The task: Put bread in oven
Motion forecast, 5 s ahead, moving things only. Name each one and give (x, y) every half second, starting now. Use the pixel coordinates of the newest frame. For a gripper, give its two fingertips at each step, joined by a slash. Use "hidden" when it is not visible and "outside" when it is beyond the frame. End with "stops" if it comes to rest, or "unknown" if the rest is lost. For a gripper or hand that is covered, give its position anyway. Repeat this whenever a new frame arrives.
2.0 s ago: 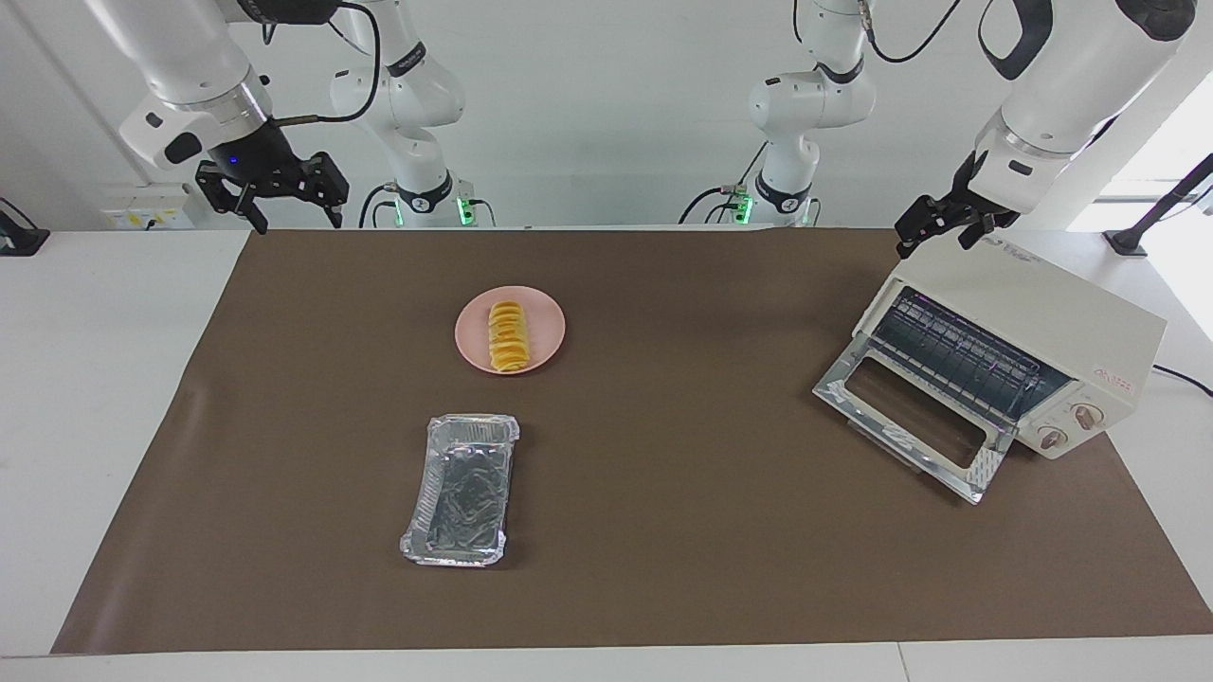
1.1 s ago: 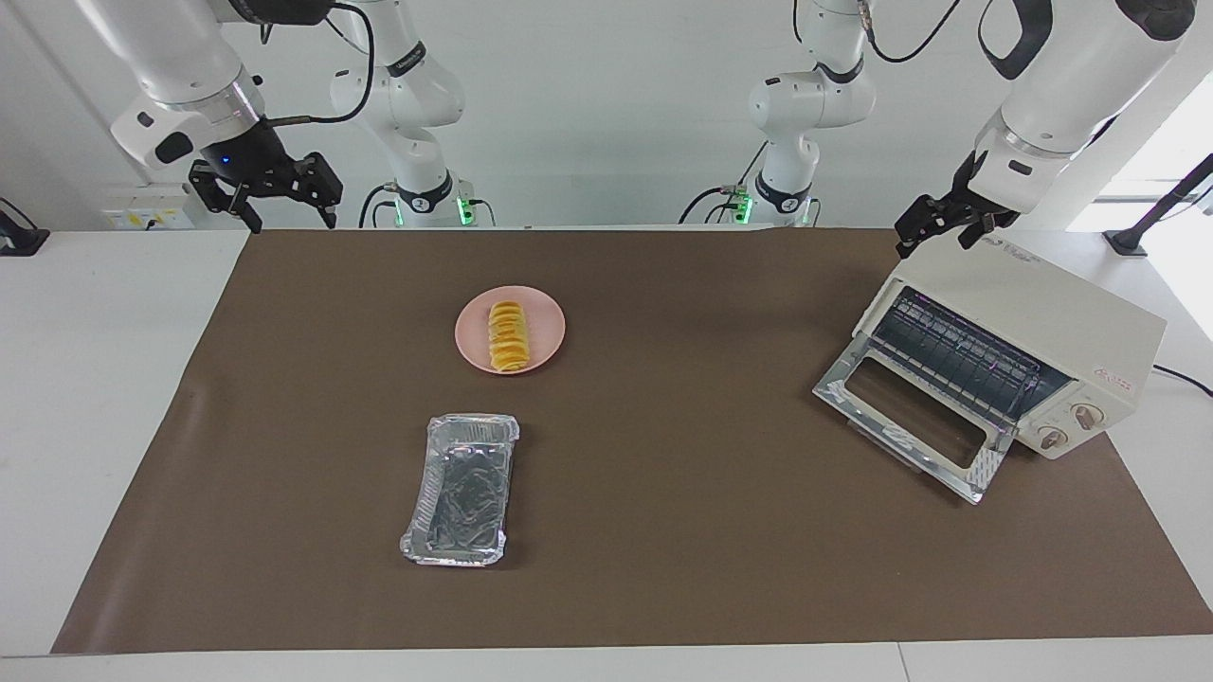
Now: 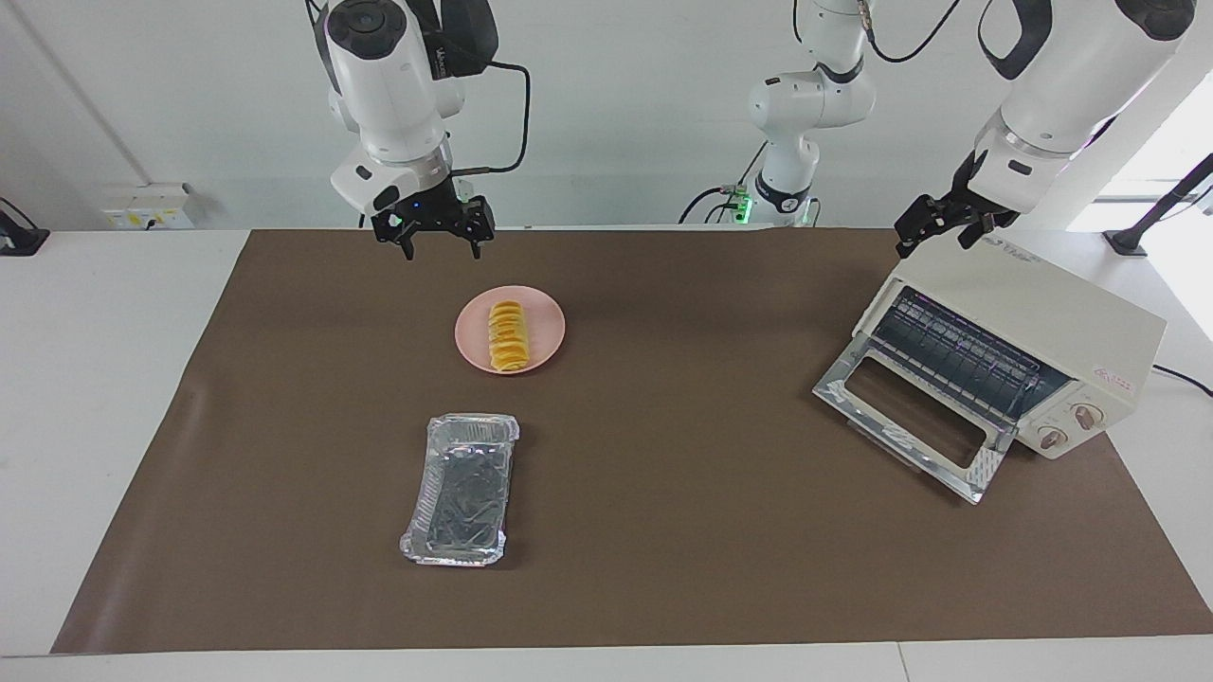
yellow ridged bread: (508, 335) (508, 335) (508, 335) (508, 335) (508, 335) (508, 335) (510, 336) (514, 337) (517, 337) (493, 352) (465, 369)
robot's right gripper: (412, 255)/(474, 254) (414, 260)/(476, 260) (471, 286)/(528, 290) (473, 304)/(527, 308) (481, 321)/(531, 323) (479, 326)/(528, 326) (491, 336)/(538, 334) (502, 343)/(535, 341) (516, 342)/(526, 342) (507, 340)/(515, 340) (458, 398)/(467, 398)

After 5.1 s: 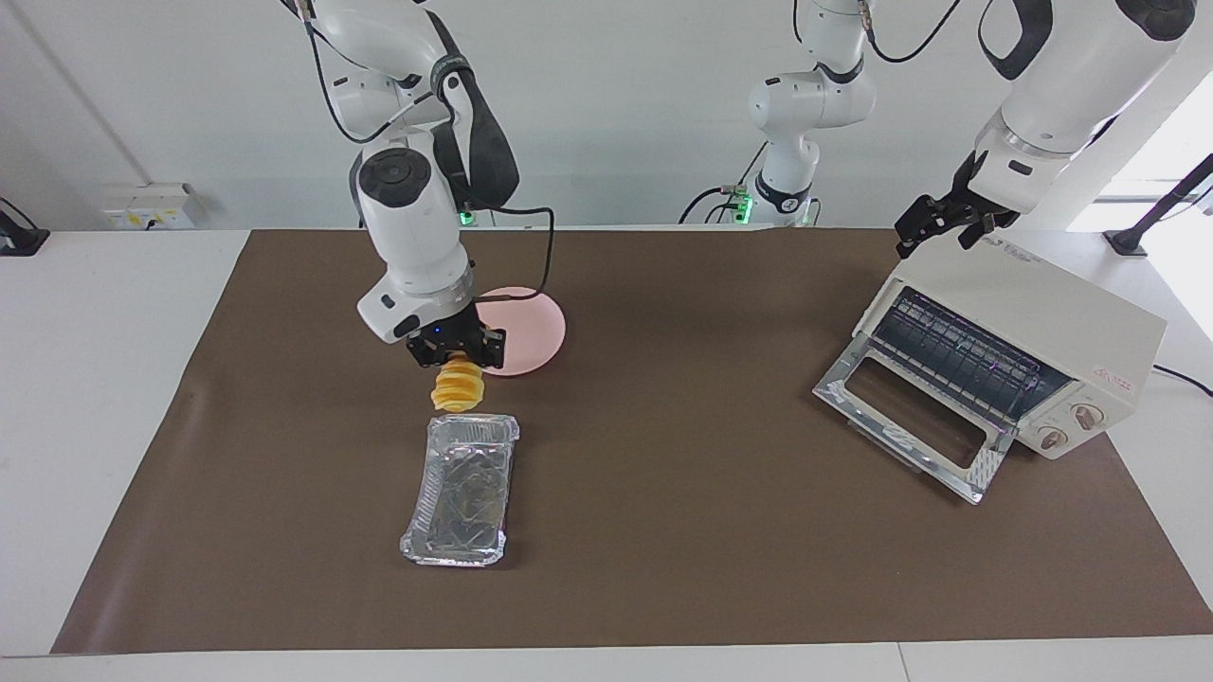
yellow ridged bread: (461, 371) (453, 434) (447, 470) (448, 484) (454, 493) (466, 498) stops
robot's right gripper: (458, 408)/(467, 409) (460, 455)/(467, 455) (447, 475)/(447, 475) (454, 489)/(454, 489) (461, 496)/(461, 496) (477, 500)/(477, 500) (453, 503)/(488, 501) (443, 502)/(495, 499) (422, 490)/(481, 488) (393, 488)/(453, 486) (403, 496)/(450, 492)

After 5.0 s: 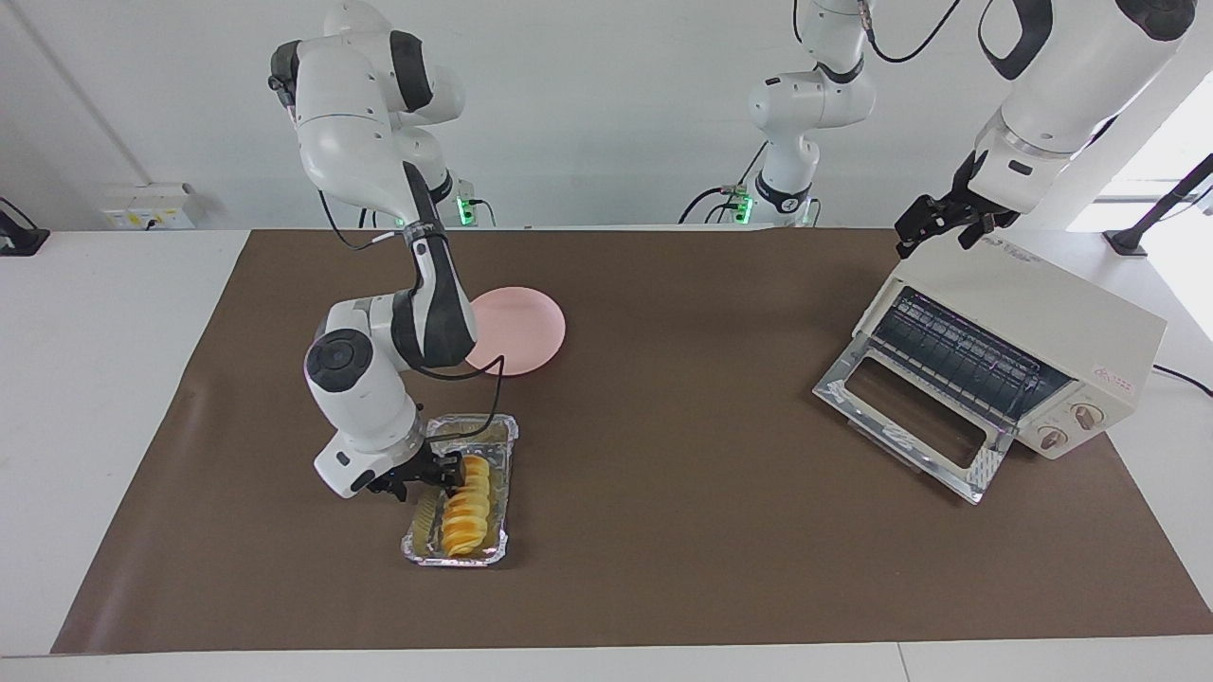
yellow ridged bread: (468, 504) (468, 504) (468, 504) (497, 464) (589, 425) (682, 409) (696, 415) stops
aluminum foil tray: (462, 489) (461, 487) (461, 487) (497, 449) (591, 410) (684, 397) (698, 403) stops
robot's right gripper: (403, 496)/(450, 492) (427, 494)/(428, 494) (426, 490)/(427, 490) (452, 454)/(453, 454) (584, 398)/(585, 398) (653, 393)/(654, 393) (664, 403)/(665, 403) (662, 408)/(663, 408) (649, 413)/(670, 413) (563, 411)/(616, 419) (460, 410)/(515, 417)

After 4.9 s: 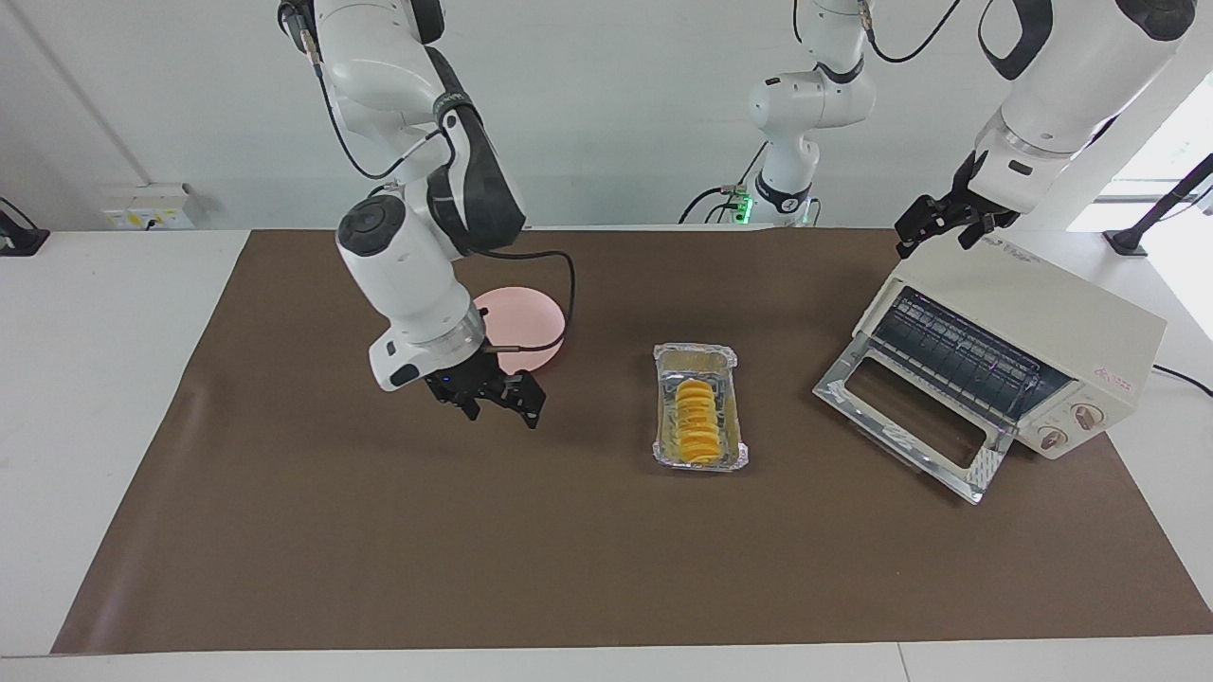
robot's left gripper: (907, 253)/(964, 243) (907, 253)/(964, 243) (907, 253)/(964, 243) (906, 252)/(964, 243) (838, 235)/(901, 234) (720, 254)/(782, 262) (608, 340)/(663, 344) (611, 375)/(664, 376) (620, 391)/(670, 390) (628, 400)/(657, 399) (650, 409)/(658, 409)
robot's right gripper: (475, 414)/(529, 422) (354, 379)/(416, 375) (265, 303)/(332, 295) (265, 263)/(332, 256) stops

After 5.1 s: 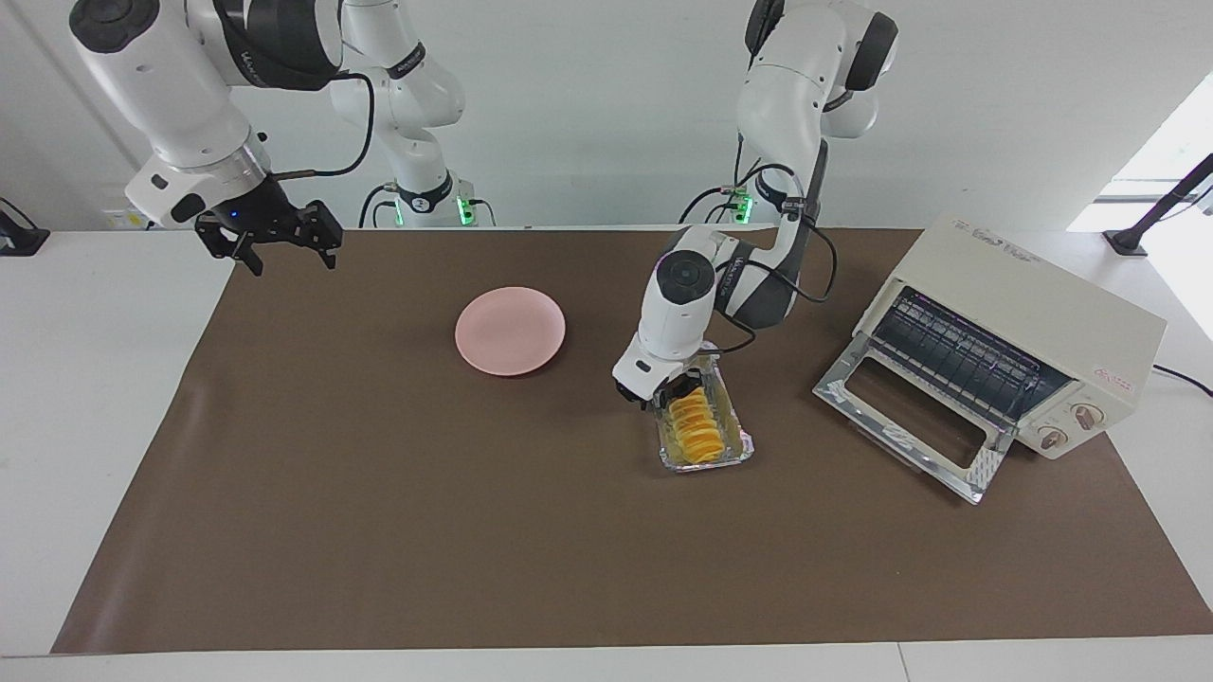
yellow ridged bread: (694, 421) (751, 412) (865, 410) (919, 400) (969, 388) (968, 378) (962, 375) stops
aluminum foil tray: (694, 407) (747, 399) (858, 395) (915, 386) (969, 375) (967, 365) (961, 363) stops
robot's left gripper: (655, 406)/(656, 406) (695, 399)/(696, 399) (817, 413)/(817, 412) (896, 415)/(896, 414) (935, 392)/(936, 391) (928, 380)/(928, 379) (924, 378)/(926, 376) (907, 397)/(938, 367) (906, 404)/(951, 370) (880, 397)/(934, 370) (898, 270)/(963, 265)

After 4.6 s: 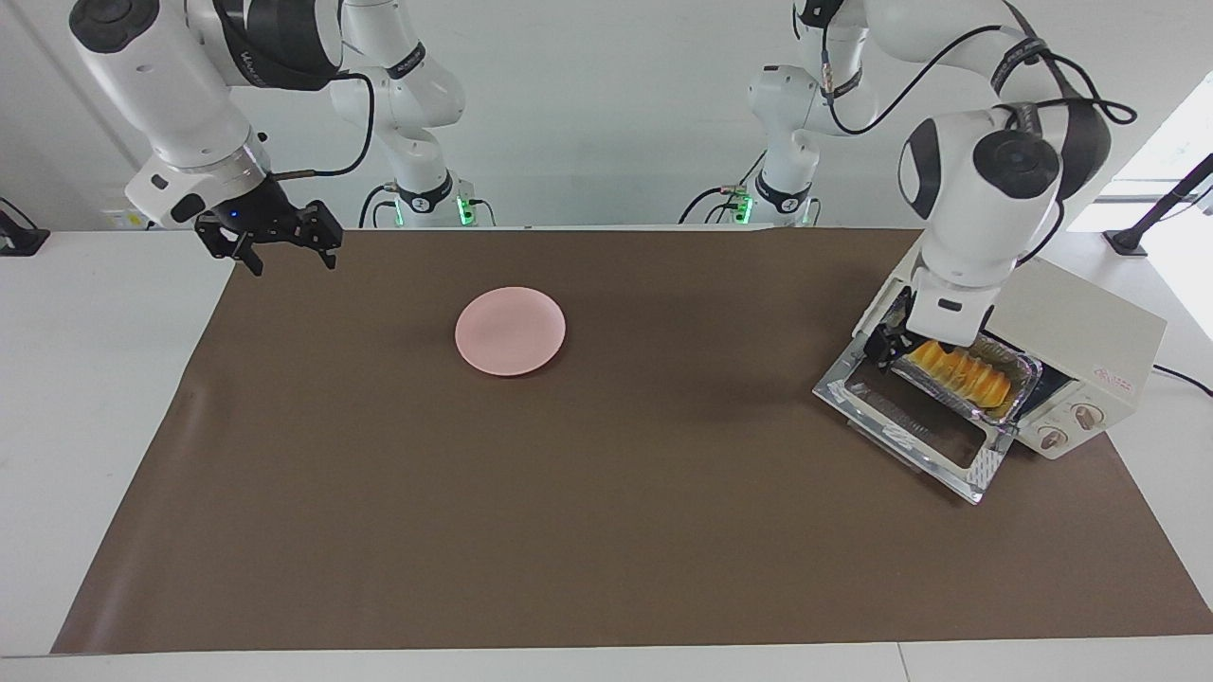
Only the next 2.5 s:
robot's left gripper: (890, 359)/(950, 341) (898, 247)/(964, 245) (884, 244)/(949, 247) (890, 249)/(953, 251) (890, 243)/(955, 244) (880, 254)/(943, 256)

